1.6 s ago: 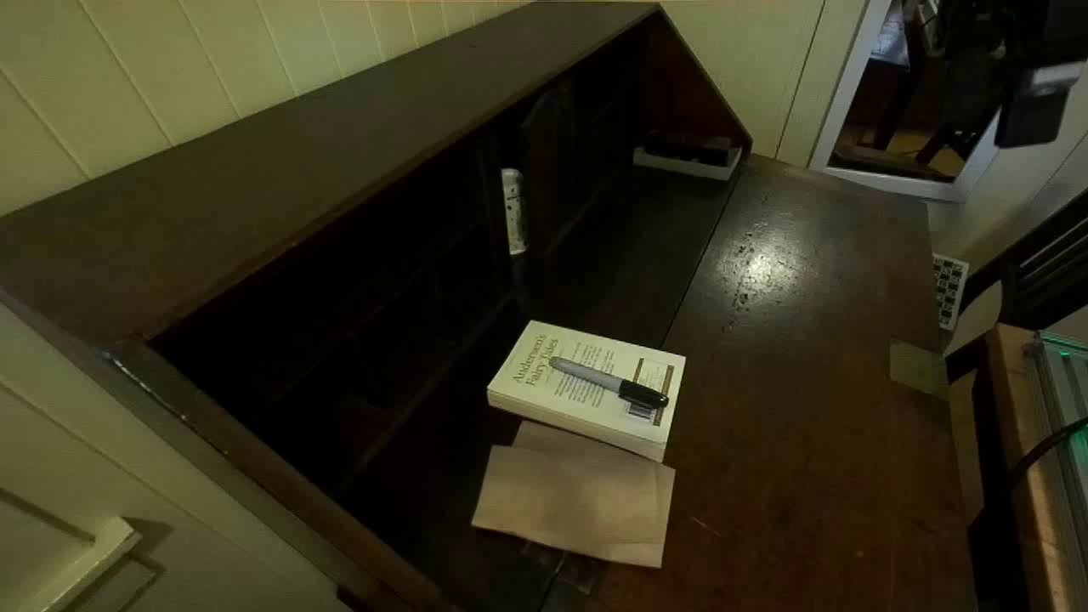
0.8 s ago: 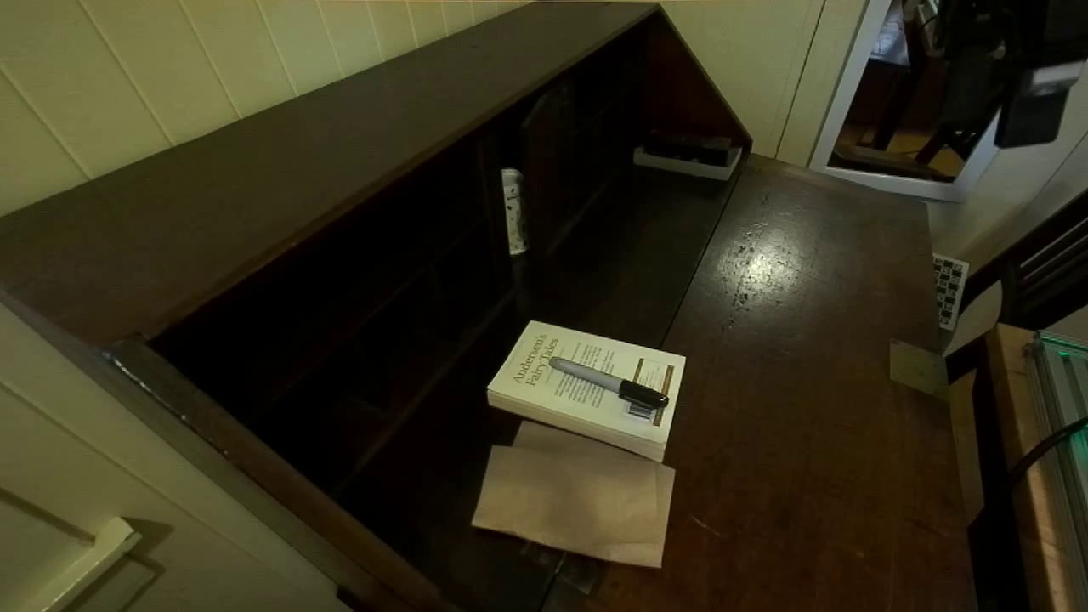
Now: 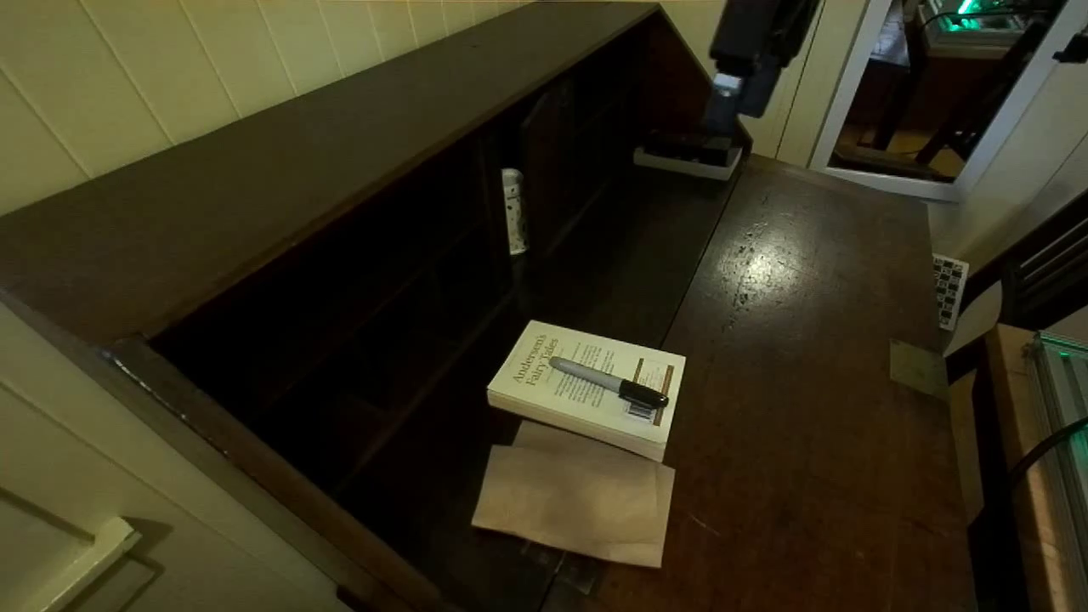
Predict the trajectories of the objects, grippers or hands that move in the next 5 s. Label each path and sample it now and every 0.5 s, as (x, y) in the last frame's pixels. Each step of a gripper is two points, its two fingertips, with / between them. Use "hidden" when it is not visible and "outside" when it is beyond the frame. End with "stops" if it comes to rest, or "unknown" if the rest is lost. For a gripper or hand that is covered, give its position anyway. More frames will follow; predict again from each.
gripper: (745, 113)/(710, 129) (664, 148)/(612, 174) (664, 149)/(612, 176) (663, 155)/(611, 182) (638, 159)/(582, 185) (605, 156)/(547, 181) (579, 165)/(518, 189) (572, 162)/(511, 184) (576, 158)/(513, 176) (571, 149)/(508, 163) (571, 147)/(507, 160)

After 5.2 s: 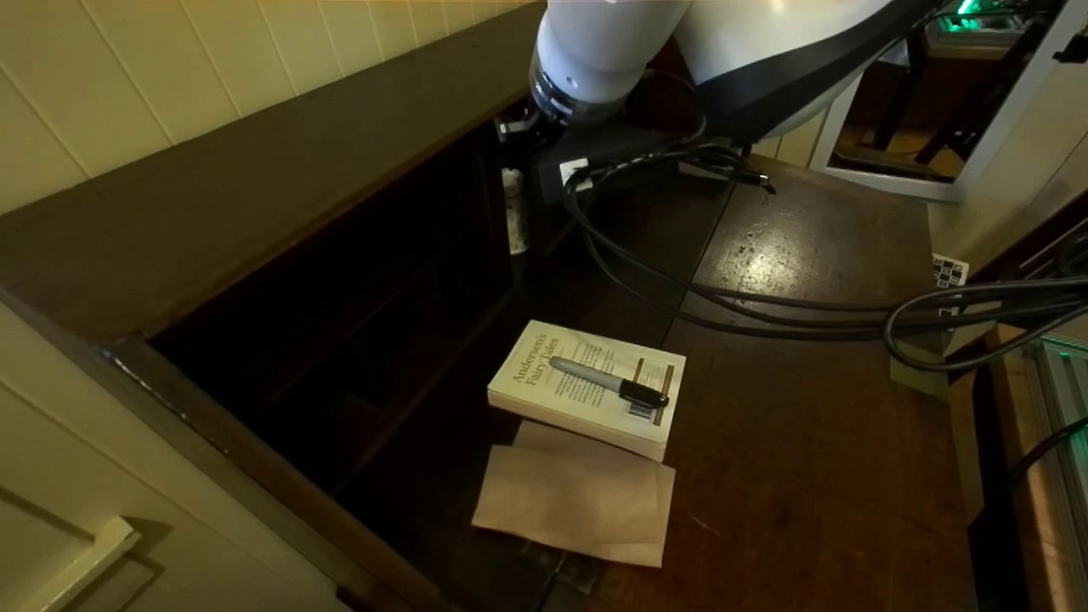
small dark wooden cabinet door: (547, 172) (549, 172) (552, 172) (560, 172) (570, 171) (580, 169) (593, 165) (603, 160) stops
gripper: (575, 146)/(512, 159) (587, 142)/(523, 158) (594, 135)/(530, 155) (607, 112)/(545, 137) (623, 97)/(561, 124) (640, 104)/(580, 134) (660, 91)/(602, 121) (679, 73)/(622, 104) (703, 65)/(645, 97) (704, 43)/(644, 73) (707, 20)/(644, 45)

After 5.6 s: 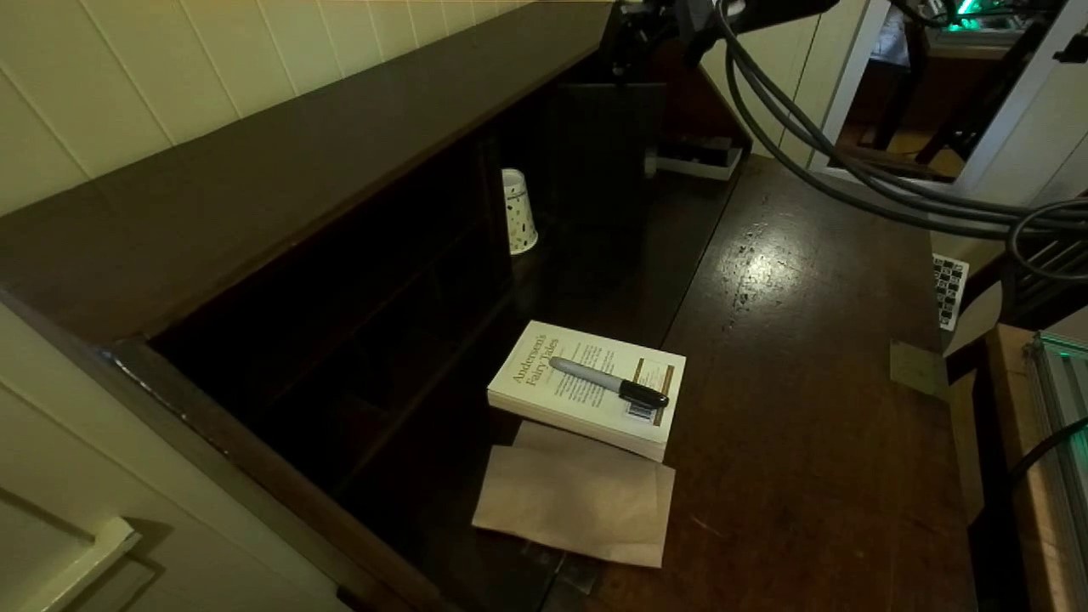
gripper: (686, 65)/(621, 82) (648, 103)/(588, 113) (626, 138)/(571, 149) (626, 138)/(571, 150) (629, 116)/(575, 133) (607, 134)/(554, 146) (594, 146)/(540, 156) (579, 149)/(526, 155) (571, 157)/(518, 161) (568, 169)/(516, 173) (574, 180)/(523, 185)

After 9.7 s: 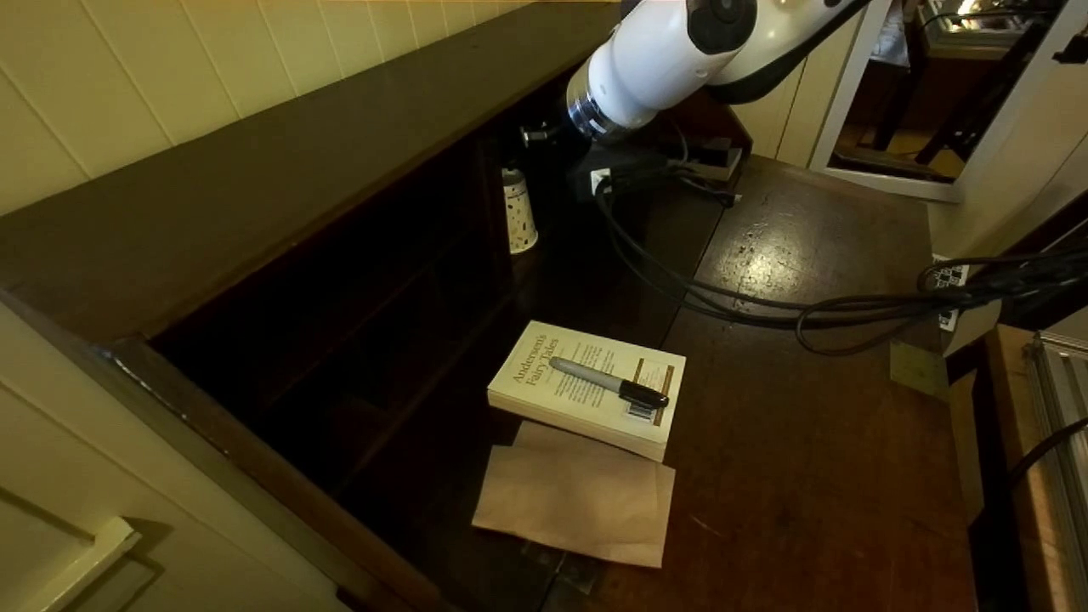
patterned paper cup: (517, 212) (517, 212) (519, 211) (521, 209) (537, 211) (549, 226) (555, 240) stops
gripper: (561, 156)/(511, 163) (558, 165)/(509, 173) (563, 171)/(515, 180) (568, 171)/(521, 183) (589, 190)/(544, 208) (623, 223)/(582, 249) (641, 237)/(601, 269) (637, 174)/(592, 206) (625, 171)/(580, 199) (616, 203)/(571, 229) (608, 214)/(564, 239)

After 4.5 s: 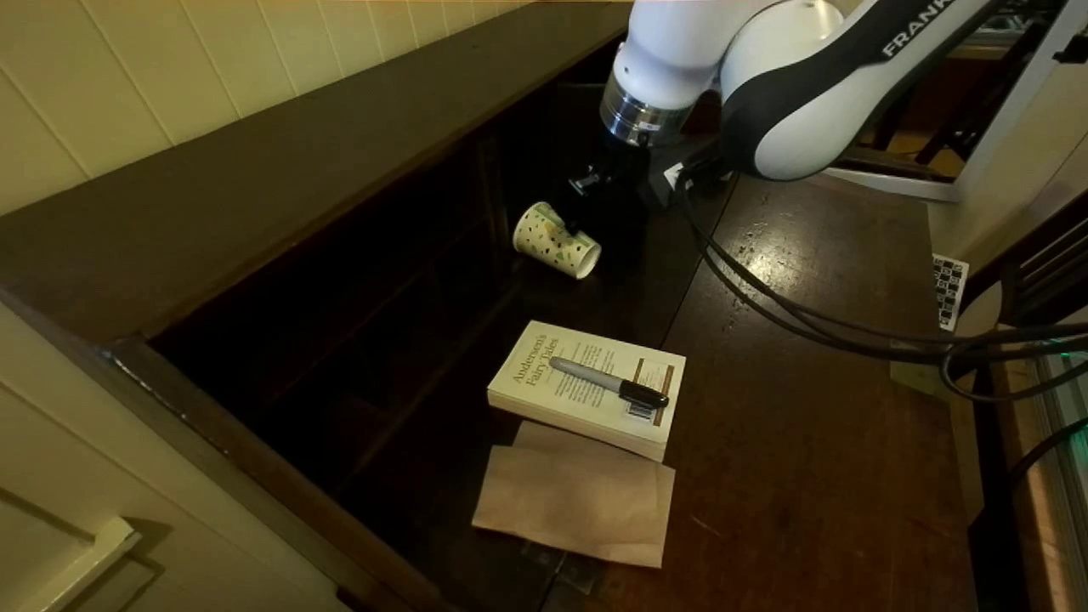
patterned paper cup: (556, 240) (556, 240) (556, 240) (556, 240) (556, 240) (554, 245) (566, 251) (582, 261) (591, 270) (589, 279) (588, 280)
gripper: (616, 202)/(572, 228) (608, 213)/(565, 238) (605, 226)/(562, 252) (599, 240)/(567, 261) (599, 247)/(570, 267) (597, 251)/(572, 271) (609, 254)/(586, 275) (626, 260)/(604, 283) (637, 265)/(615, 292) (651, 250)/(615, 294) (655, 227)/(612, 266)

